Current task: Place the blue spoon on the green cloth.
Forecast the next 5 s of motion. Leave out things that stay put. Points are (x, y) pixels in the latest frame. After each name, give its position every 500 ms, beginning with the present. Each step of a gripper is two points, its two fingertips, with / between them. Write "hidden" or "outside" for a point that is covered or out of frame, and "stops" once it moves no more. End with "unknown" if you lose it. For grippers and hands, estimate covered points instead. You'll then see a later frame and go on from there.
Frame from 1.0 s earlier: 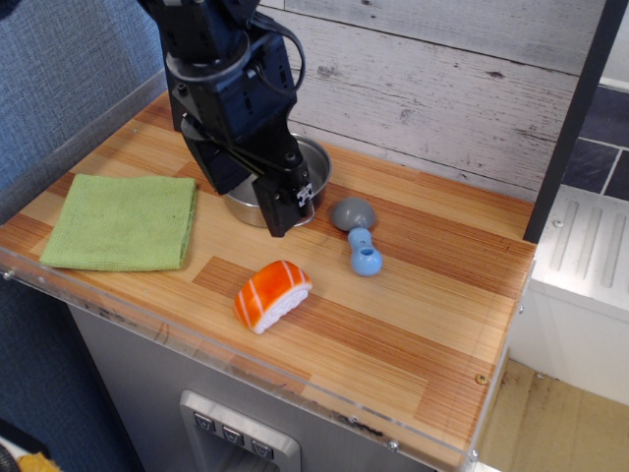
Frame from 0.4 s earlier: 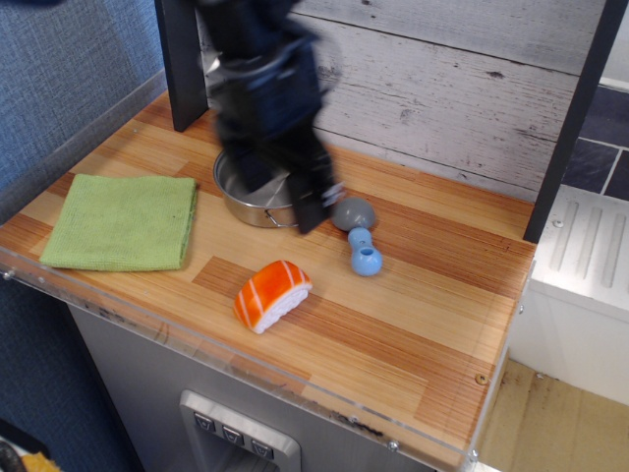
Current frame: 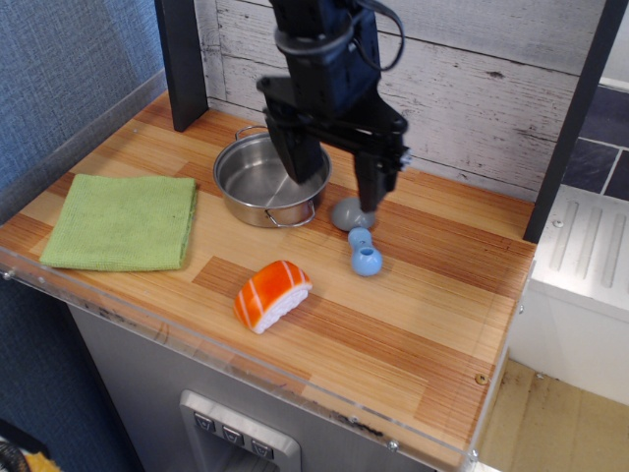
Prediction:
blue-handled spoon with gray bowl: (358, 233) (358, 233) (358, 233) (358, 233) (362, 234) (356, 186) (350, 139) (228, 100) (135, 114) (127, 159) (131, 202)
black robot gripper: (303, 182)/(370, 210) (317, 239)/(400, 244) (340, 264)/(421, 261) (342, 274)/(411, 272) (349, 275)/(390, 275) (339, 230)/(384, 231) (329, 184)/(377, 186) (212, 146)/(257, 145) (118, 158)/(162, 155) (110, 198)/(150, 196) (114, 237)/(150, 236)

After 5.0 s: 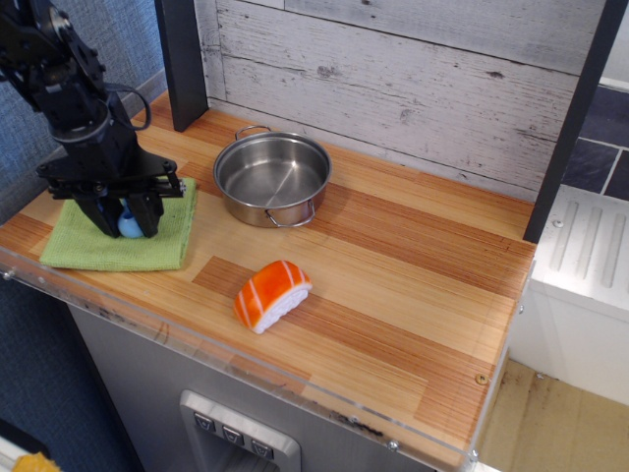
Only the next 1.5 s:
black robot gripper: (114, 237)/(150, 236) (110, 243)/(162, 240) (102, 224)/(169, 222) (116, 153)/(186, 155)

